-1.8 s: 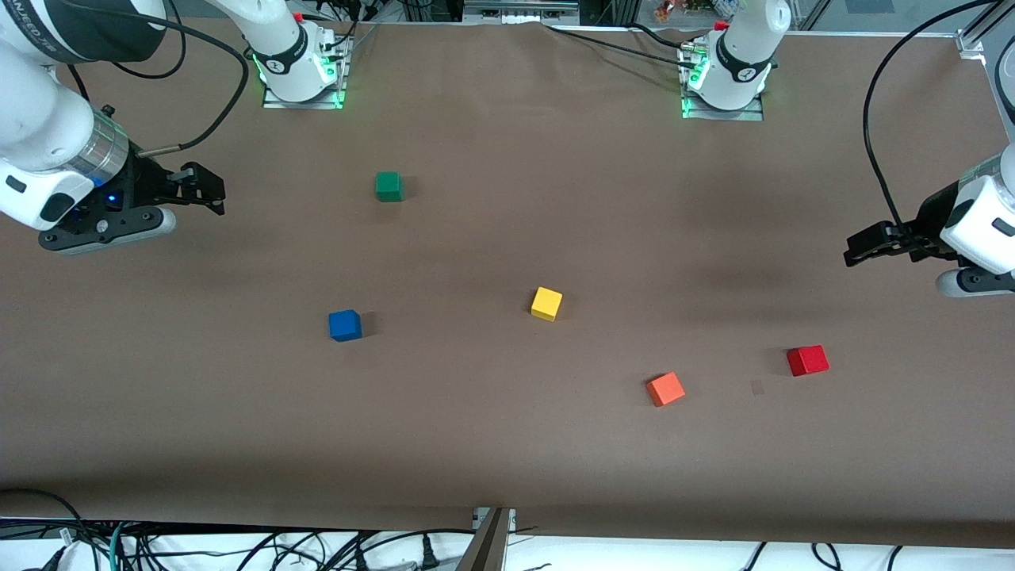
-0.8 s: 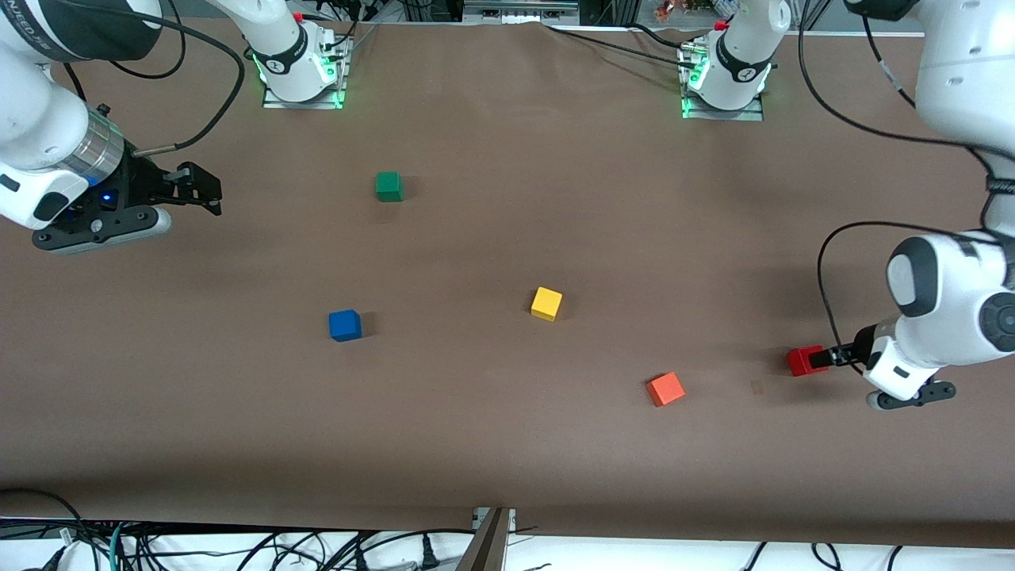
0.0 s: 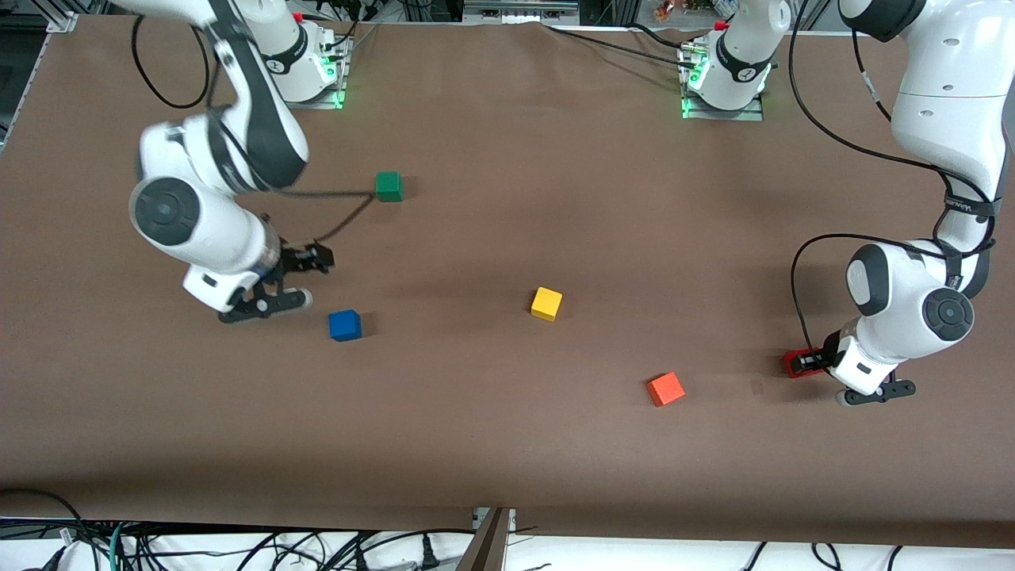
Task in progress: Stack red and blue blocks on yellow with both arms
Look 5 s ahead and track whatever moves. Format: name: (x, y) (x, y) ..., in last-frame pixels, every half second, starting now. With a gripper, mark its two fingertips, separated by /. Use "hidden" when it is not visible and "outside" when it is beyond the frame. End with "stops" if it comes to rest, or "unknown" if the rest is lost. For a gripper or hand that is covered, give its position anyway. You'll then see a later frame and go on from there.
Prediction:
red block: (802, 363) (714, 359) (623, 336) (553, 298) stops
blue block: (344, 325) (344, 325) (344, 325) (345, 326) (346, 329) (346, 330) (346, 331) (354, 327) (367, 321) (387, 309) (448, 280)
robot's left gripper: (794, 370)/(819, 365) (756, 384)/(783, 383) (584, 327)/(613, 331) (539, 290)/(564, 298) (538, 294)/(561, 305) (539, 296)/(562, 307) (532, 296)/(555, 307) (531, 296)/(555, 307) (532, 297)/(556, 307) (572, 317)/(620, 329) (796, 349)/(855, 342)
robot's right gripper: (272, 278)/(321, 268) (328, 312)/(371, 308) (336, 317)/(378, 314) (324, 318)/(367, 311) (324, 335)/(363, 324) (330, 335)/(353, 328) (331, 337)/(356, 329) (341, 334)/(366, 326) (352, 325)/(379, 318) (373, 311)/(400, 307) (433, 275)/(461, 279)

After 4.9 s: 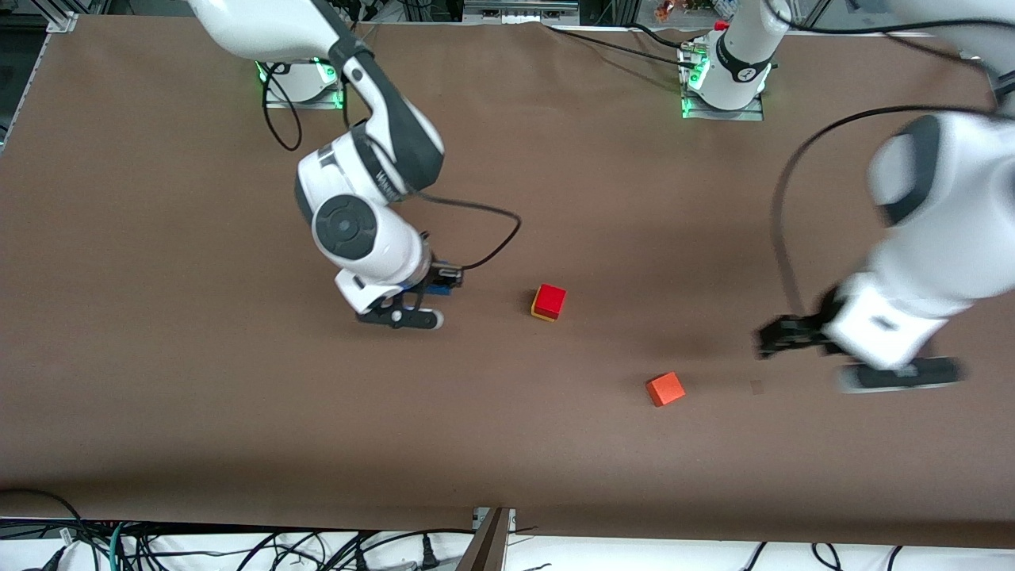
blue block: (436, 284) (512, 260) (532, 276) (547, 292) stops
robot's left gripper: (757, 352)/(815, 349) (845, 325)/(903, 314) (873, 263)/(933, 252) (861, 261)/(919, 251) stops
robot's right gripper: (420, 281)/(448, 284) (499, 253)/(526, 259) (533, 281)/(560, 286) (531, 296)/(557, 299) (536, 295)/(561, 298) (539, 294)/(565, 296) (536, 295)/(566, 298) (518, 286)/(565, 292) (429, 263)/(482, 270) (304, 239)/(361, 239) (218, 200)/(275, 200)

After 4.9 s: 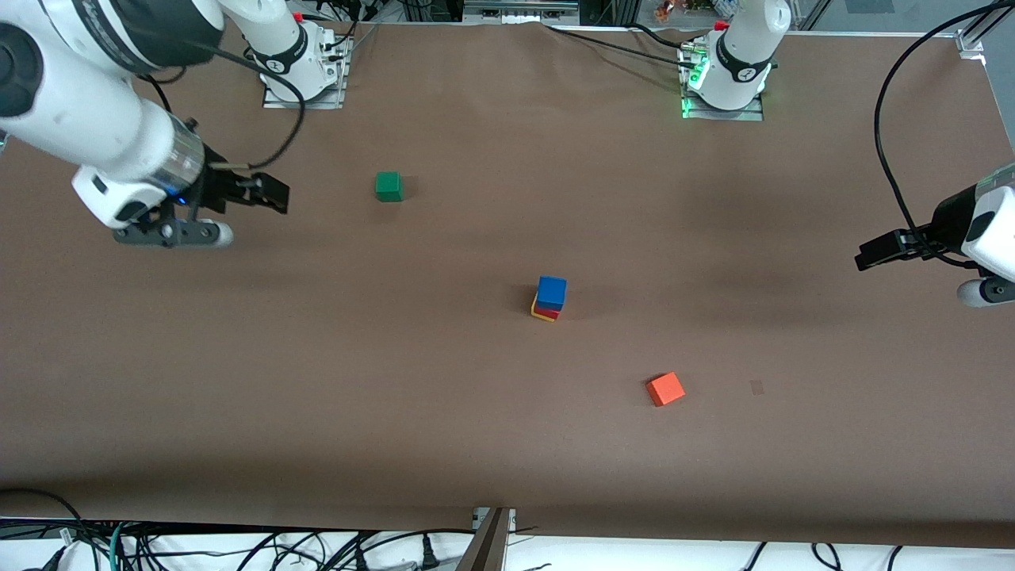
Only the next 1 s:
robot's right gripper: (225, 207)/(281, 207) (206, 191)/(264, 191) (201, 197)/(259, 196)

